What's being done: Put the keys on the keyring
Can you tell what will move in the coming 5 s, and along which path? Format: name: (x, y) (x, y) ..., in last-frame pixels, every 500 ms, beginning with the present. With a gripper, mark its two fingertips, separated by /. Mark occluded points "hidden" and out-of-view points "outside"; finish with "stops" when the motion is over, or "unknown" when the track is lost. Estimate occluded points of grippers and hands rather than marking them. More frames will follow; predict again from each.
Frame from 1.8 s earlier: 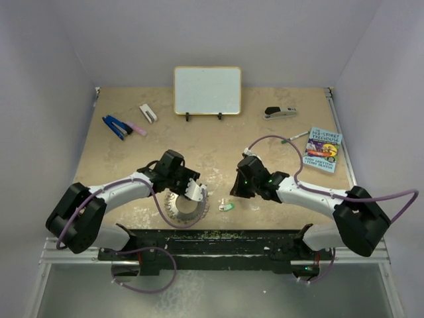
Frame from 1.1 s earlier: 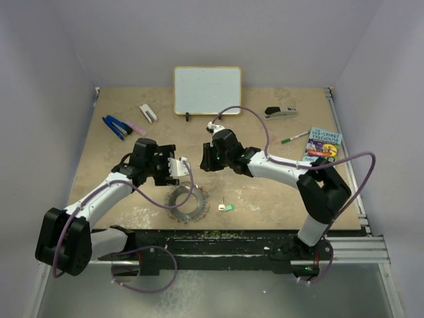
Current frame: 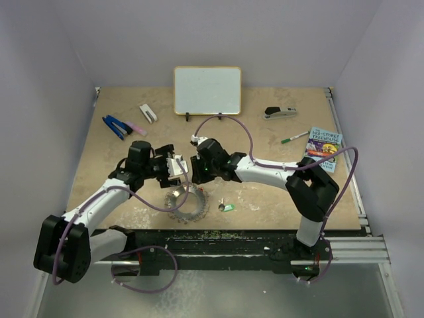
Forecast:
robot's left gripper: (175, 154)/(179, 177) (181, 154)/(184, 177) (190, 159)/(191, 182) (171, 142)/(179, 165) (159, 149)/(169, 171) (161, 154)/(171, 176) (164, 157)/(173, 179) stops
robot's right gripper: (193, 181)/(196, 179) (196, 186)/(199, 185) (198, 186)/(201, 185) (194, 180)/(197, 179) (184, 206)/(188, 204) (204, 203)/(210, 201) (212, 193)/(218, 192) (211, 194)/(216, 193) (212, 198)/(216, 197) stops

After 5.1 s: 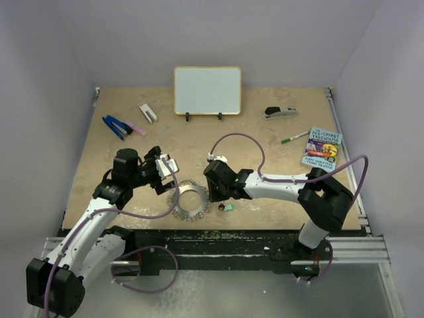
metal keyring disc with small rings: (189, 200) (189, 200) (189, 201) (187, 202) (198, 199) (204, 195) (201, 191) stops
robot's left gripper: (166, 158)/(176, 180) (167, 159)/(176, 181) (167, 159)/(177, 181) (168, 159)/(177, 182) (177, 158)/(186, 180) (194, 155)/(198, 179) (198, 158)/(202, 181) (200, 164)/(203, 186) (199, 163)/(203, 187) (197, 160)/(200, 184) (204, 153)/(207, 177)
robot's right gripper: (210, 198)/(213, 198) (209, 199)/(210, 199) (208, 201)/(209, 201) (206, 202)/(206, 202) (204, 188)/(204, 188) (207, 179)/(207, 179) (204, 177)/(204, 177) (201, 173)/(201, 173) (200, 174)/(200, 174) (202, 173)/(202, 173) (204, 176)/(204, 176)

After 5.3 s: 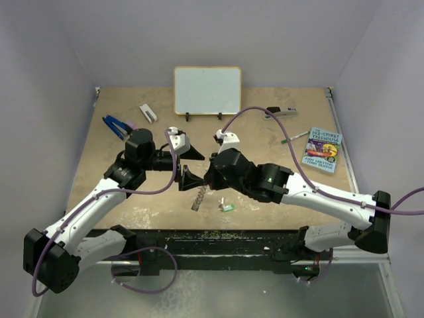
metal keyring disc with small rings: (201, 192) (199, 190) (199, 189) (202, 186) (205, 189) (206, 188) (207, 189) (209, 187) (207, 183) (201, 175) (194, 177)
robot's left gripper: (205, 159)/(208, 182) (207, 166)/(209, 187) (206, 170)/(207, 185) (206, 177)/(205, 185) (205, 179)/(205, 183) (206, 176)/(206, 185) (207, 179)/(207, 182) (206, 181)/(206, 181) (204, 178)/(204, 179) (195, 169)/(195, 170) (192, 173)/(192, 173)
robot's right gripper: (205, 176)/(205, 176) (201, 174)/(201, 174) (201, 174)/(201, 174) (204, 174)/(204, 174) (205, 175)/(205, 175) (204, 175)/(204, 175) (202, 175)/(202, 175) (202, 175)/(202, 175) (206, 170)/(210, 170) (216, 173)/(223, 172) (225, 183)/(231, 183)

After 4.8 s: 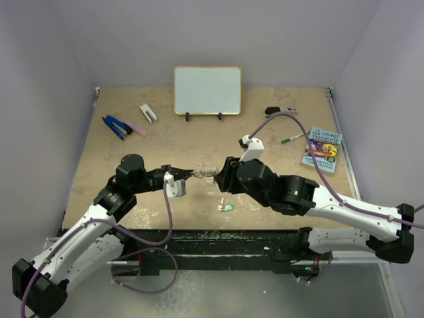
metal keyring disc with small rings: (199, 174) (190, 179) (186, 179) (184, 179) (184, 178) (184, 178) (187, 180) (186, 181) (184, 180) stops
key with green tag: (226, 207) (226, 207) (226, 207) hidden hidden (219, 207) (204, 188) (194, 176) (189, 174) (188, 176) (186, 176)
robot's left gripper: (194, 171)/(194, 172) (190, 174)/(190, 175) (185, 173)/(185, 173) (184, 171)/(184, 172) (183, 171)/(184, 172) (183, 170)/(184, 171) (186, 173)/(186, 174) (187, 172)/(187, 173) stops
robot's right gripper: (216, 176)/(226, 175) (227, 201)/(232, 201) (219, 203)/(225, 203) (219, 207)/(224, 207) (222, 209)/(223, 209) (222, 208)/(222, 208) (209, 180)/(209, 180) (194, 172)/(194, 172) (190, 171)/(190, 171) (189, 172)/(189, 172) (185, 171)/(185, 171)

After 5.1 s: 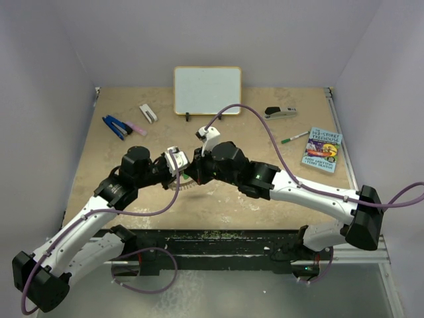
metal keyring disc with small rings: (183, 179) (183, 179) (183, 181) (184, 182) (185, 182) (188, 184) (194, 186) (202, 191) (205, 193) stops
key with green tag: (185, 176) (186, 176) (188, 178) (192, 180) (192, 180) (193, 181) (195, 182) (198, 184) (200, 183) stops
robot's left gripper: (186, 170)/(186, 171) (187, 171)/(187, 172) (188, 174)/(188, 174) (188, 172)/(188, 173) (189, 172)/(189, 173) (191, 173)/(191, 174) (194, 174)/(194, 174) (200, 178)/(200, 179) stops
robot's right gripper: (185, 171)/(185, 171) (185, 171)/(185, 171) (187, 173)/(187, 173) (191, 175)/(191, 175) (194, 176)/(194, 176) (194, 176)/(194, 176) (198, 177)/(202, 176) (206, 171)/(210, 167) (199, 173)/(202, 169) (201, 175)/(203, 171) (205, 174)/(208, 170)

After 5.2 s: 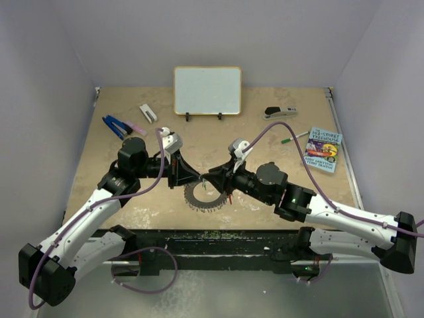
metal keyring disc with small rings: (205, 193) (205, 192) (206, 191) (205, 186) (203, 184) stops
key with green tag: (204, 184) (204, 183) (202, 181) (201, 177) (200, 176) (200, 177) (199, 176) (199, 176) stops
key with red tag: (231, 199) (231, 198) (233, 195) hidden hidden (231, 187) (231, 187) (231, 187) hidden hidden hidden
robot's left gripper: (202, 176)/(202, 177) (202, 176)/(202, 177) (202, 175)/(202, 175) (200, 170)/(200, 170) stops
robot's right gripper: (205, 174)/(208, 170) (208, 176)/(212, 172) (211, 173)/(217, 168) (207, 171)/(209, 169) (200, 174)/(203, 172) (199, 172)/(201, 171) (200, 170)/(200, 170) (201, 170)/(201, 170) (200, 173)/(205, 171) (197, 176)/(203, 173) (205, 169)/(210, 166)

